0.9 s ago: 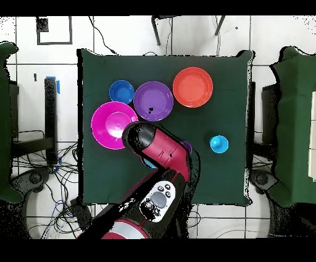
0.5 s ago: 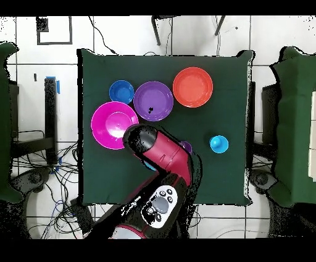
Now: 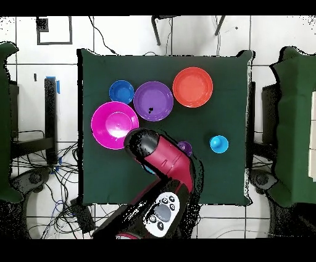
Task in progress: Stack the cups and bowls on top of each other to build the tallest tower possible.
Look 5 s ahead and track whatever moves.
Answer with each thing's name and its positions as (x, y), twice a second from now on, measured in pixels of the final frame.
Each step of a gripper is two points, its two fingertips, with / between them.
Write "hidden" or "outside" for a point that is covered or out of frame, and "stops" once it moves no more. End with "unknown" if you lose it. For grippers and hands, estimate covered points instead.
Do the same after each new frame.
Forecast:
gripper: (157, 148)/(157, 148) (157, 149)/(157, 149) (155, 149)/(155, 149) (154, 149)/(154, 149) (154, 150)/(154, 150) (154, 150)/(154, 150) (154, 150)/(154, 150) (154, 149)/(154, 151) (153, 145)/(154, 155) (152, 144)/(153, 154) (149, 143)/(150, 153)

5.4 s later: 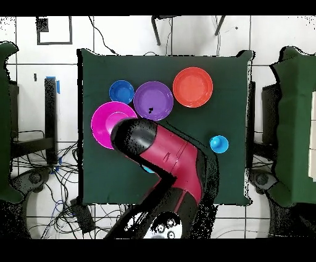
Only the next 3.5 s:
gripper: (153, 140)/(154, 152) (163, 117)/(166, 131) (206, 79)/(208, 93) (215, 76)/(217, 88) (207, 88)/(208, 99) (200, 93)/(203, 103) (202, 89)/(204, 99) (205, 85)/(207, 96)

